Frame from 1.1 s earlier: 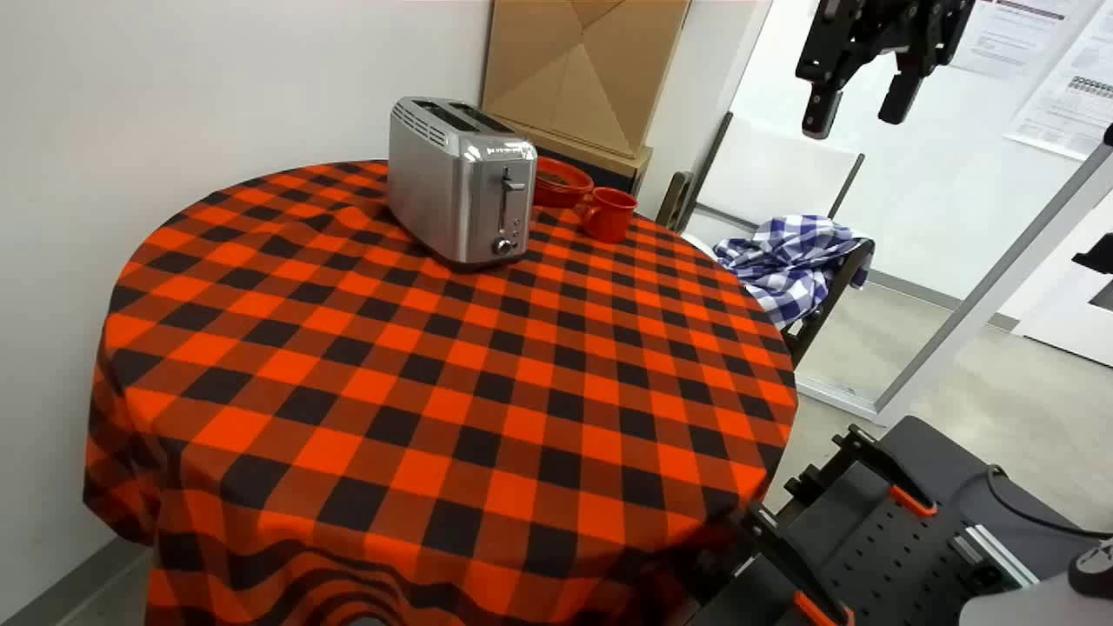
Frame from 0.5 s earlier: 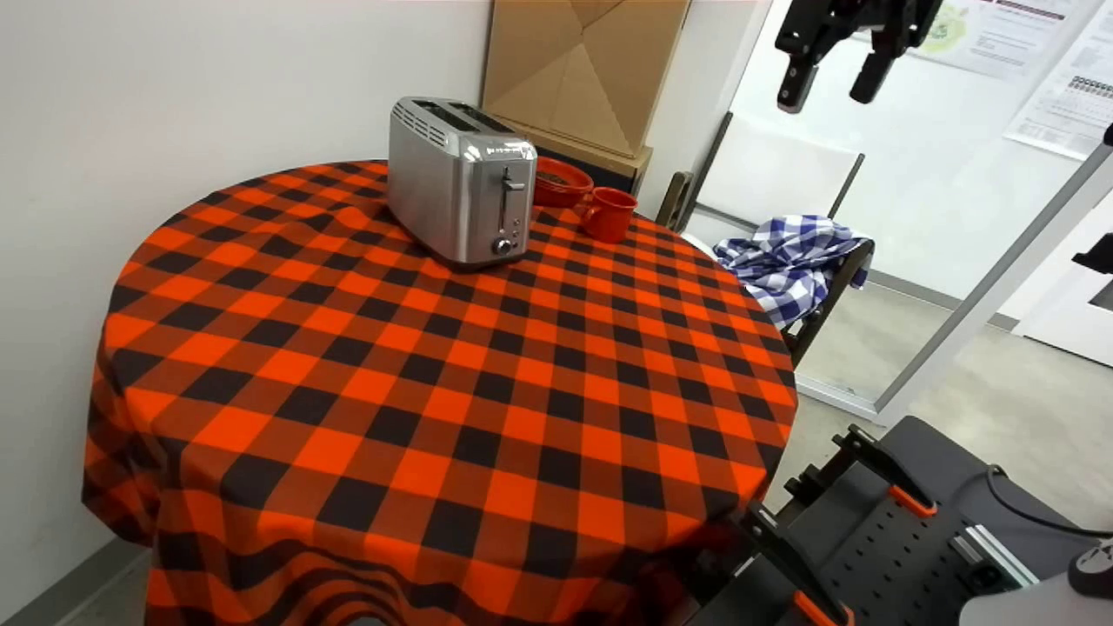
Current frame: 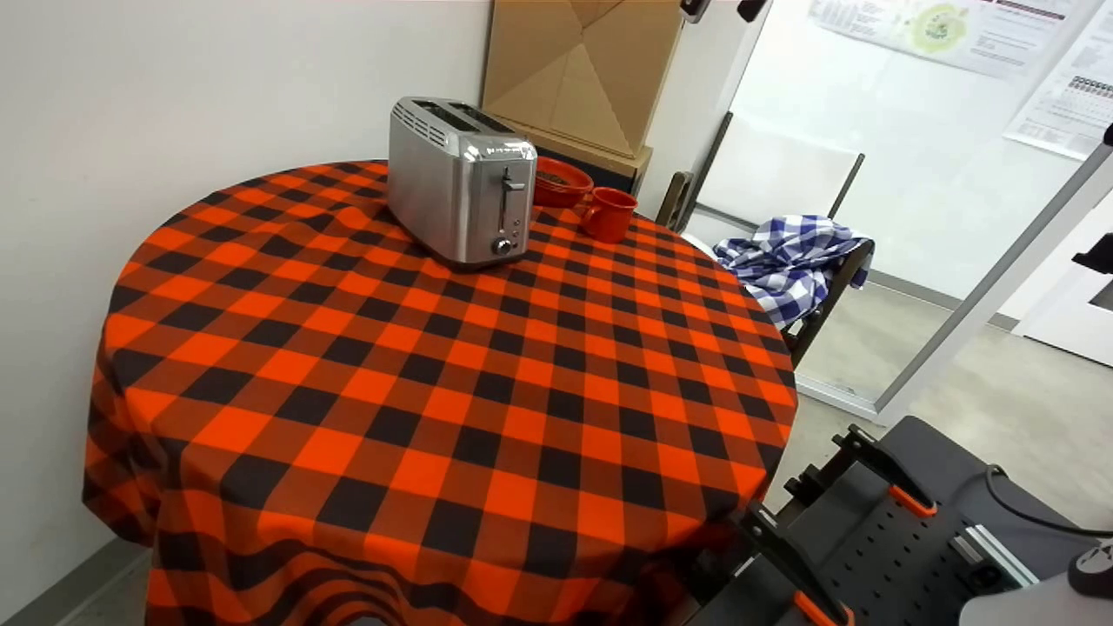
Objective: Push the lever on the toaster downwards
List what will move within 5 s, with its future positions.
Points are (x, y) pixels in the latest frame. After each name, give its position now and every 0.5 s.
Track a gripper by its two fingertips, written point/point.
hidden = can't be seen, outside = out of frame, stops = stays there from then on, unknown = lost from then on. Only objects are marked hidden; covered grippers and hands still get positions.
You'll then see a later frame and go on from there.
toaster lever: (515, 184) (515, 184) (515, 184) (514, 189) (514, 194) (513, 200) (511, 214) (508, 227) stops
black robot gripper: (690, 19)/(746, 17) (609, 71)/(632, 71) (573, 119)/(582, 120) (550, 146)/(557, 147) (529, 169)/(536, 170) (507, 193)/(514, 193) (500, 211)/(507, 211) (496, 225)/(503, 225) (497, 228)/(506, 226) (504, 220)/(530, 214) (511, 212)/(555, 202)

